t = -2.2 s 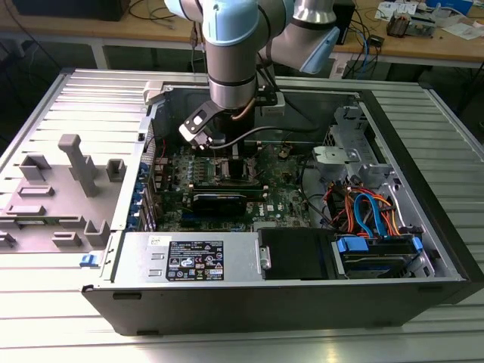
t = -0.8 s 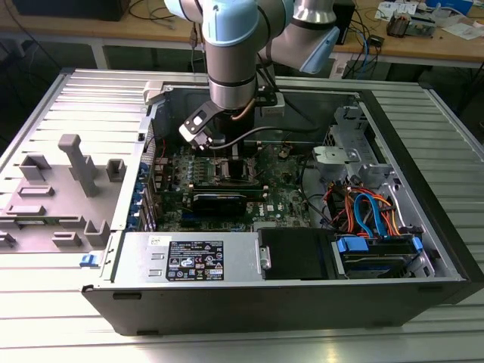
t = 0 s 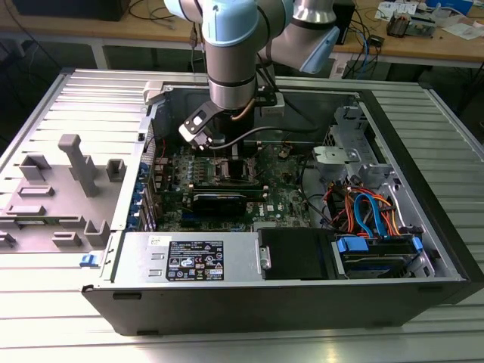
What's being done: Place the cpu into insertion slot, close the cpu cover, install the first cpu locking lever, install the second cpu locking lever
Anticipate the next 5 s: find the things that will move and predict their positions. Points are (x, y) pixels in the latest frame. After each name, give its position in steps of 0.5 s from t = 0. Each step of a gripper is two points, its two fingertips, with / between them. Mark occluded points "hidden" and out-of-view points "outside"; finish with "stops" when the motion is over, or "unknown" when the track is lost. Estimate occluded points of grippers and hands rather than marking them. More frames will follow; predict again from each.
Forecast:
gripper: (235, 181)/(234, 165) (235, 181)/(234, 166) (235, 181)/(234, 166) (235, 182)/(234, 164) (235, 181)/(235, 163) (236, 177)/(235, 159) (236, 170)/(235, 162) (236, 166)/(236, 166) stops

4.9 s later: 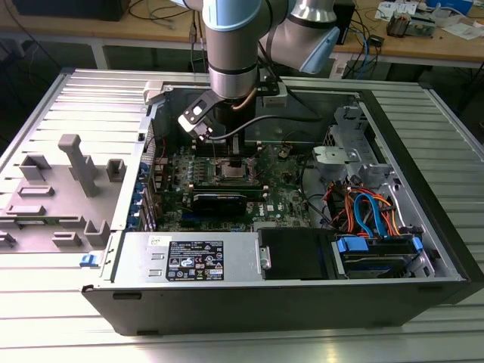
gripper: (236, 166)/(236, 166) (235, 166)/(235, 166) (233, 166)/(233, 166) (233, 164)/(233, 164) (233, 161)/(233, 161) (233, 158)/(233, 158) (234, 149)/(234, 149) stops

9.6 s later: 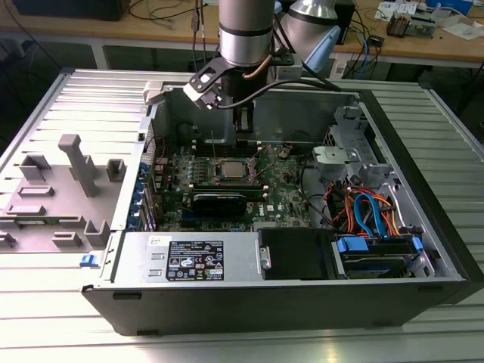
gripper: (241, 147)/(241, 147) (241, 147)/(241, 147) (243, 147)/(243, 147) (245, 148)/(245, 147) (247, 148)/(247, 147) (248, 148)/(248, 147) (249, 148)/(249, 147) (250, 148)/(250, 147) (252, 148)/(252, 147) (254, 148)/(254, 147) (257, 148)/(257, 147)

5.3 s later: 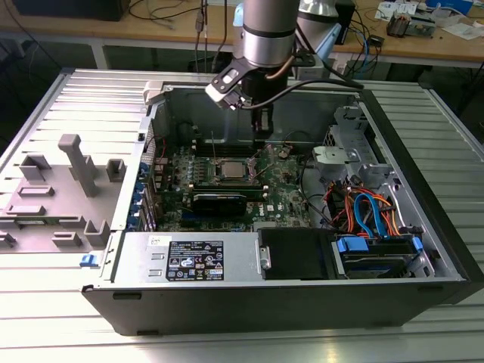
gripper: (258, 148)/(258, 147) (260, 148)/(260, 148) (262, 148)/(262, 148) (264, 148)/(264, 148) (265, 148)/(265, 148) (267, 148)/(267, 148) (270, 148)/(270, 148) (272, 148)/(272, 148) stops

